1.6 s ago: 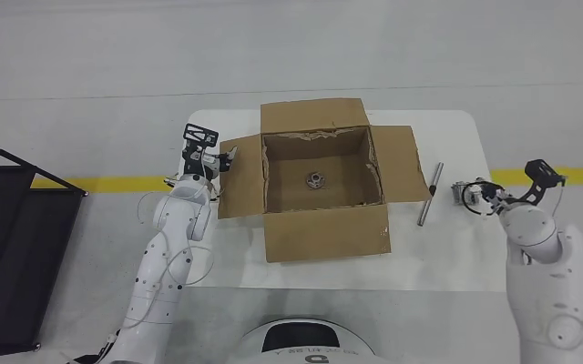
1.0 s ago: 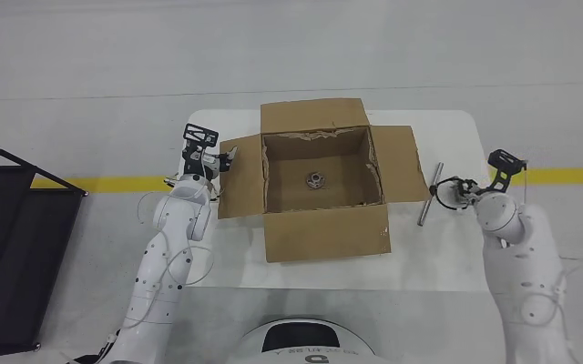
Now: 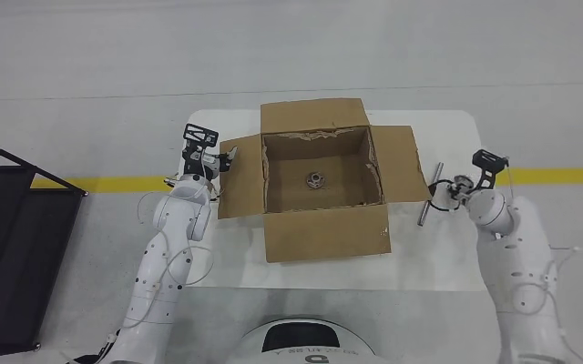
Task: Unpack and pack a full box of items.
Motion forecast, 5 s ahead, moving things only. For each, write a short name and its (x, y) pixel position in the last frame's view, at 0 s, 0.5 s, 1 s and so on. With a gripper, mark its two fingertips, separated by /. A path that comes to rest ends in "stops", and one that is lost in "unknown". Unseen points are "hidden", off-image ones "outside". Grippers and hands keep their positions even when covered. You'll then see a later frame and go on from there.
round silver metal hub: (462, 187) (465, 188) (467, 191) (464, 198) (464, 198) (462, 195) (462, 190) (464, 171) (432, 166) (377, 170) (333, 174)
robot's right gripper: (450, 185)/(463, 191) (463, 179)/(475, 185) (474, 170)/(474, 170) (464, 183)/(487, 194) (449, 180)/(486, 199) (450, 187)/(475, 199) (450, 184)/(469, 193) (457, 174)/(471, 182) (418, 179)/(426, 175) (338, 170)/(354, 167) (324, 164)/(366, 158)

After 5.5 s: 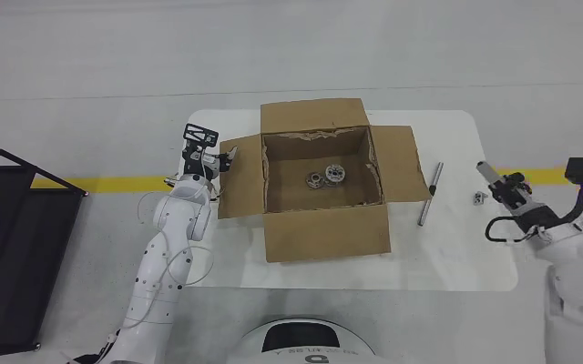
small metal fitting: (480, 197) (480, 197) (479, 197) (469, 201) (464, 201) (462, 202) (464, 196) (466, 190) (462, 190) (438, 190) (348, 191)
robot's right gripper: (477, 163)/(505, 177) (483, 168)/(514, 192) (470, 180)/(503, 199) (481, 190)/(484, 192) (483, 189)/(489, 192) (455, 198)/(479, 203) (454, 196)/(465, 198) (469, 182)/(470, 182) (469, 183)/(470, 184) (452, 180)/(452, 180) (340, 185)/(340, 185)

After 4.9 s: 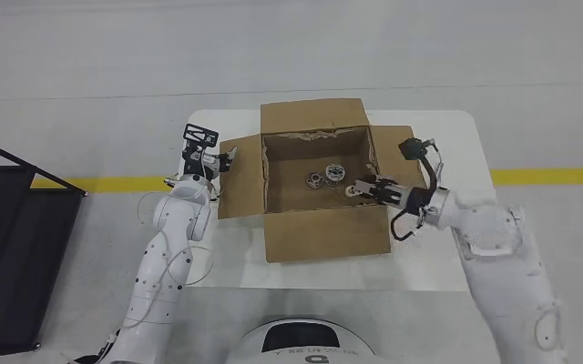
small metal fitting: (353, 191) (328, 188) (318, 194) stops
metal rod with black band: (431, 194) (431, 194) (431, 194) (431, 194) (431, 194) (432, 194) (433, 195) (448, 178) (425, 169) (360, 171) (353, 157)
robot's right gripper: (355, 182)/(356, 182) (326, 181)/(330, 180) (370, 157)/(397, 157) (434, 167)/(462, 186) (429, 180)/(451, 189) (427, 183)/(446, 189) (434, 187)/(435, 187) (453, 163)/(454, 164) (438, 153)/(437, 153) (354, 156)/(354, 156) (352, 141)/(353, 142)

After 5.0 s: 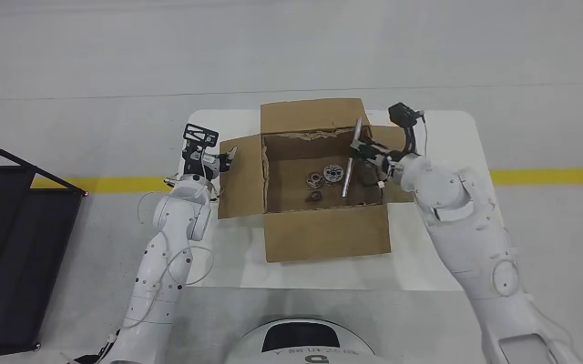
cardboard box: (322, 180) (326, 179) (329, 180) (329, 180) (326, 180) (314, 178) (310, 177) (309, 177) (319, 178) stops
metal rod with black band: (353, 157) (353, 169) (353, 180) (353, 180) (352, 180) (347, 179) hidden hidden hidden hidden hidden
robot's left gripper: (187, 134)/(239, 150) (187, 134)/(239, 150) (187, 134)/(239, 150) (187, 134)/(239, 150) (173, 148)/(223, 164) (171, 152)/(222, 165) (166, 156)/(217, 167) (195, 153)/(241, 174) (217, 119)/(265, 147) (243, 127)/(284, 158) (237, 127)/(281, 157)
robot's right gripper: (352, 141)/(353, 142) (350, 159)/(358, 160) (361, 147)/(395, 149) (409, 150)/(429, 159) (407, 161)/(418, 182) (427, 144)/(396, 167) (341, 157)/(362, 169) (347, 152)/(371, 164) (346, 152)/(371, 164) (344, 154)/(368, 165) (350, 138)/(368, 149)

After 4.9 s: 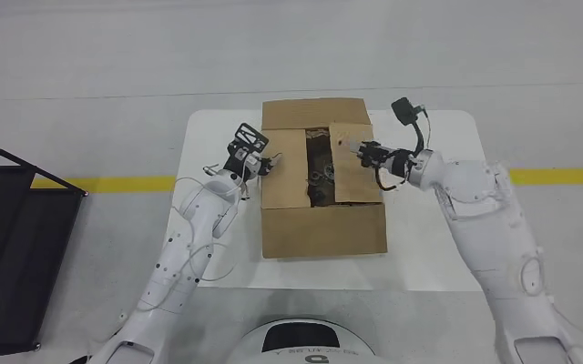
cardboard box: (322, 179) (322, 179) (322, 179) (322, 178) (322, 183) (322, 193) stops
robot's left gripper: (239, 127)/(282, 157) (236, 127)/(281, 157) (236, 127)/(281, 157) (236, 127)/(281, 157) (270, 137)/(303, 184) (243, 120)/(287, 167) (232, 121)/(278, 149) (232, 129)/(276, 154) stops
robot's right gripper: (339, 143)/(363, 154) (360, 124)/(378, 141) (373, 81)/(388, 117) (375, 62)/(369, 103) (368, 71)/(361, 110) (372, 80)/(367, 116) (374, 92)/(372, 124) (373, 88)/(369, 117) (409, 118)/(396, 146) (392, 192)/(401, 210) (367, 204)/(373, 220)

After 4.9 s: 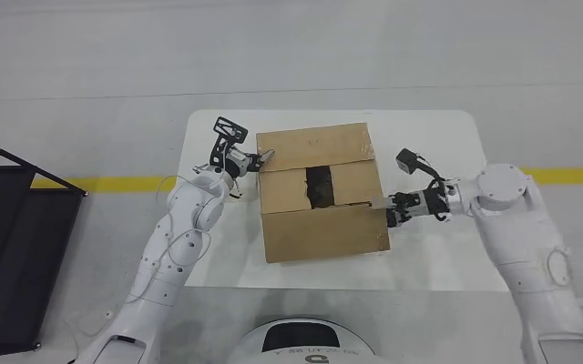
cardboard box: (322, 193) (316, 185) (312, 178) stops
robot's left gripper: (230, 131)/(275, 154) (230, 131)/(275, 154) (213, 120)/(262, 141) (182, 136)/(232, 151) (200, 140)/(246, 164) (212, 153)/(252, 186) (216, 151)/(256, 182) (218, 143)/(261, 172) (203, 134)/(251, 160) (206, 94)/(260, 128) (262, 45)/(327, 106)
robot's right gripper: (370, 204)/(383, 217) (386, 165)/(372, 206) (373, 148)/(364, 184) (344, 138)/(349, 171) (346, 130)/(354, 163) (348, 131)/(356, 163) stops

